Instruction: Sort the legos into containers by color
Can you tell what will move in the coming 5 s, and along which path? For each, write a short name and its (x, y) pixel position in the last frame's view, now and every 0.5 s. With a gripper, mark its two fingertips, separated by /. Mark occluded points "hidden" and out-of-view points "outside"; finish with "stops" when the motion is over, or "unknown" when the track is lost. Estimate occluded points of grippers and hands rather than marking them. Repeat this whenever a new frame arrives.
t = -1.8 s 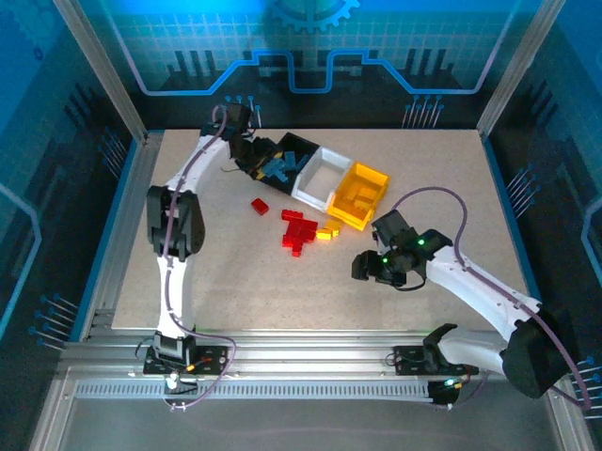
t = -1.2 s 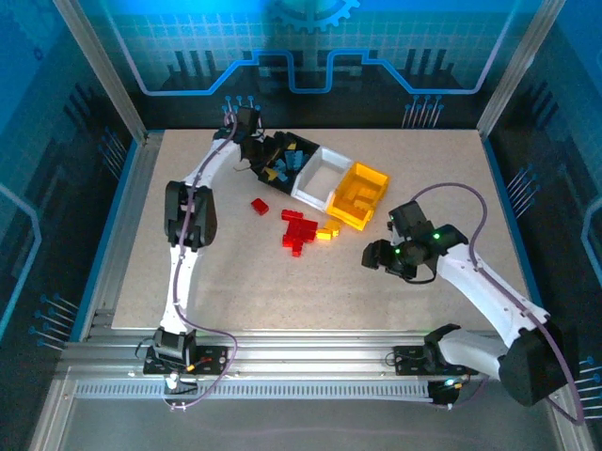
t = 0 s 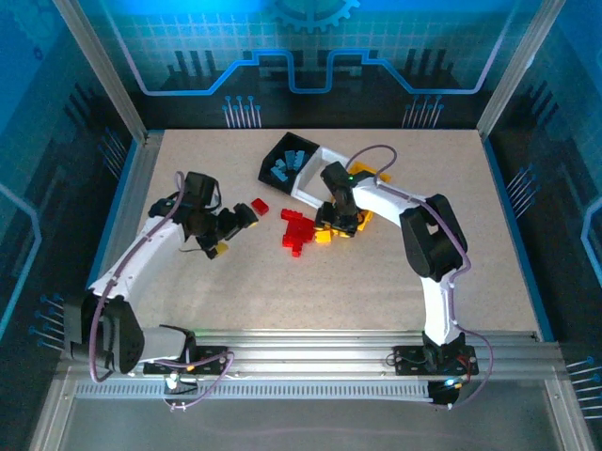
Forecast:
yellow lego brick: (323, 236) (325, 244) (328, 253) (330, 259) (330, 257) (330, 256) (331, 256) (332, 253) (342, 215) (350, 198) (350, 198)
robot's left gripper: (228, 246)/(253, 225) (228, 251)/(253, 228) (227, 260)/(252, 237) (224, 267)/(249, 244) (224, 267)/(248, 243) (226, 268)/(250, 245) (226, 268)/(250, 246) (225, 269)/(250, 247) (227, 272)/(254, 252) (227, 277)/(258, 263) (232, 272)/(263, 260)
robot's right gripper: (321, 229)/(340, 234) (325, 249)/(345, 253) (318, 257)/(338, 259) (323, 262)/(338, 262) (321, 243)/(337, 243) (321, 249)/(343, 249) (322, 257)/(341, 257) (325, 257)/(339, 257) (330, 207)/(343, 209) (345, 197)/(358, 200) (342, 194)/(364, 198)

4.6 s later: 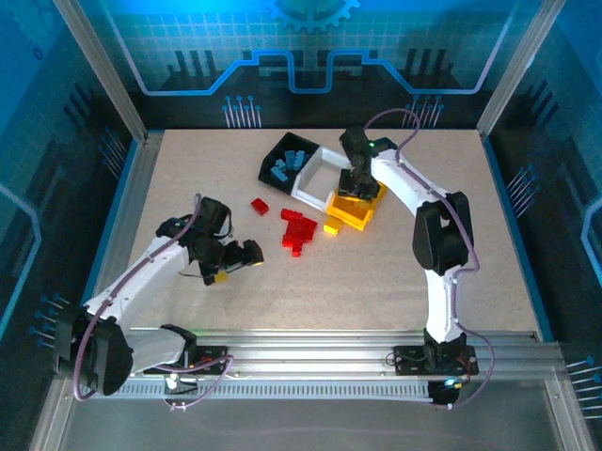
yellow lego brick: (332, 226) (332, 226) (332, 227) (332, 227) (339, 222) (353, 198) (357, 182) hidden (357, 179) stops
red lego brick: (260, 206) (260, 206) (260, 206) (260, 206) (260, 206) (260, 206) (260, 206) (260, 206) (256, 209) (255, 215) (297, 182)
robot's left gripper: (227, 276)/(258, 263) (232, 271)/(264, 260) (235, 268)/(265, 256) (232, 269)/(263, 255) (233, 268)/(264, 254) (239, 264)/(270, 251) (234, 235)/(261, 218) (249, 213)/(271, 198) (251, 217)/(266, 207) (250, 221)/(258, 216) (295, 188)/(303, 181)
robot's right gripper: (346, 196)/(358, 198) (341, 199)/(364, 204) (324, 222)/(347, 229) (323, 227)/(343, 234) (331, 228)/(343, 231) (348, 194)/(361, 198) (348, 186)/(368, 191) (341, 214)/(362, 219) (346, 226)/(367, 232) (355, 230)/(376, 237) (362, 243)/(382, 250)

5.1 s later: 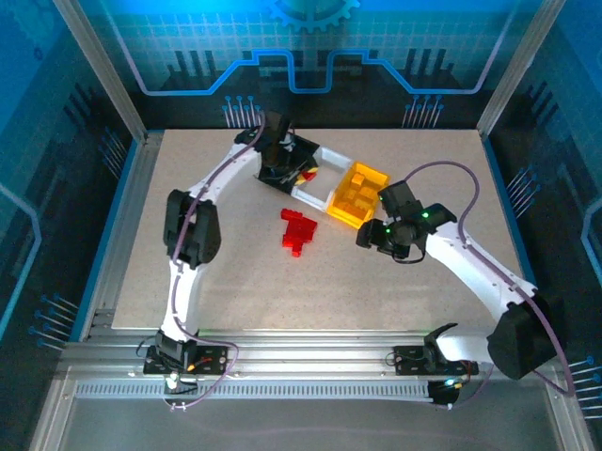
red lego brick: (308, 174) (324, 172) (324, 172) (324, 172) (324, 172) (324, 172) hidden hidden (324, 172) stops
red lego brick: (297, 247) (297, 247) (297, 247) (297, 247) (296, 248) (300, 235) (312, 200) (322, 180) (329, 185) stops
robot's left gripper: (306, 179)/(314, 171) (316, 178)/(331, 164) (279, 224)/(300, 218) (287, 250)/(307, 248) (290, 256)/(303, 256) (290, 259)/(298, 259) (308, 198)/(315, 196) (312, 185)/(328, 177) (274, 228)/(293, 224) (273, 239)/(291, 238) (278, 234)/(294, 234)
robot's right gripper: (362, 242)/(383, 249) (366, 243)/(386, 250) (358, 249)/(377, 255) (357, 253)/(377, 260) (360, 253)/(380, 260) (361, 255)/(381, 262) (363, 259)/(383, 265) (370, 257)/(389, 264) (364, 261)/(384, 268) stops

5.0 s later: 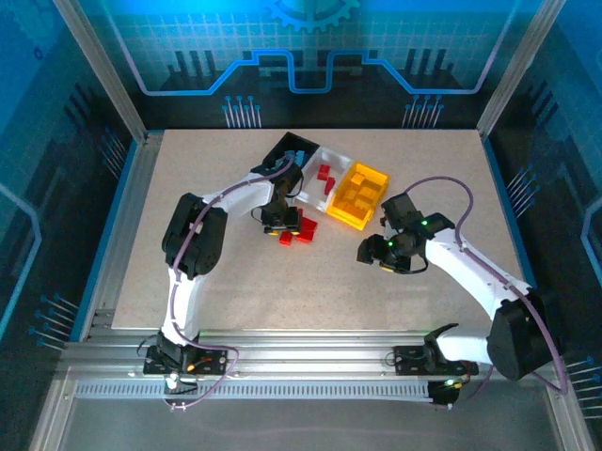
red lego brick: (286, 238) (283, 239) (284, 238) (298, 222) (320, 189) (324, 190) hidden hidden hidden hidden hidden
robot's left gripper: (278, 234)/(293, 234) (276, 242)/(292, 242) (278, 241)/(288, 241) (299, 210)/(308, 206) (321, 183)/(329, 177) (310, 192)/(327, 180) (291, 229)/(323, 222) (300, 236)/(332, 234) (298, 235)/(328, 234) (299, 240)/(323, 238) (301, 239)/(316, 238)
robot's right gripper: (362, 260)/(382, 266) (361, 260)/(381, 266) (360, 261)/(380, 267) (362, 265)/(382, 271) (373, 268)/(393, 275) (373, 269)/(394, 276) (366, 261)/(387, 267) (373, 259)/(394, 265) (377, 268)/(396, 275) stops

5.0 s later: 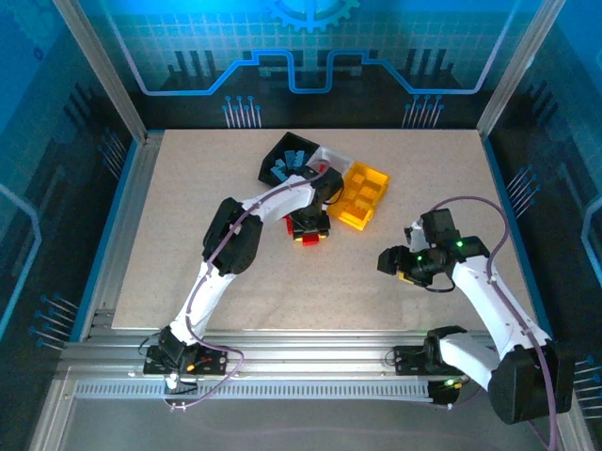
red lego brick: (310, 239) (308, 225) (312, 190) (317, 173) (314, 179) (311, 184) stops
robot's left gripper: (301, 239)/(316, 238) (299, 236)/(314, 233) (308, 182)/(319, 173) (318, 178)/(328, 167) (317, 184)/(332, 168) (301, 187)/(323, 176) (279, 218)/(300, 215) (278, 224)/(297, 222) (278, 226)/(296, 223) (277, 228)/(291, 226) (278, 233)/(288, 232)
robot's right gripper: (380, 267)/(398, 275) (380, 266)/(399, 274) (382, 267)/(400, 276) (386, 269)/(404, 280) (386, 277)/(404, 287) (383, 275)/(402, 285) (383, 272)/(401, 283) (382, 277)/(399, 288) (381, 279)/(399, 290) (383, 281)/(401, 292) (386, 286)/(403, 297)

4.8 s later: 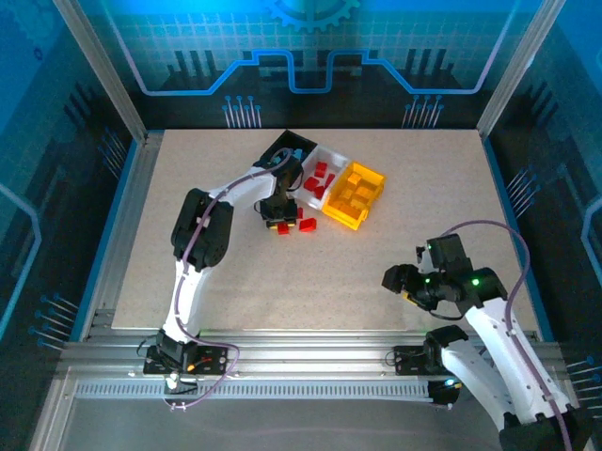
red lego brick: (283, 227) (283, 241) (287, 232) (313, 185) (316, 184) (318, 183) (318, 182) hidden hidden hidden hidden
robot's left gripper: (278, 228)/(288, 226) (278, 243)/(288, 241) (283, 233)/(292, 230) (309, 185)/(318, 182) (307, 185)/(319, 180) (297, 188)/(318, 180) (289, 217)/(314, 216) (293, 230)/(318, 231) (296, 223)/(318, 224) (298, 231)/(316, 232) (298, 235)/(314, 235)
robot's right gripper: (385, 283)/(402, 294) (384, 289)/(401, 300) (382, 284)/(399, 295) (380, 277)/(398, 287) (383, 273)/(401, 283) (381, 275)/(399, 285) (375, 273)/(394, 282) (372, 267)/(391, 275) (377, 278)/(396, 287) stops

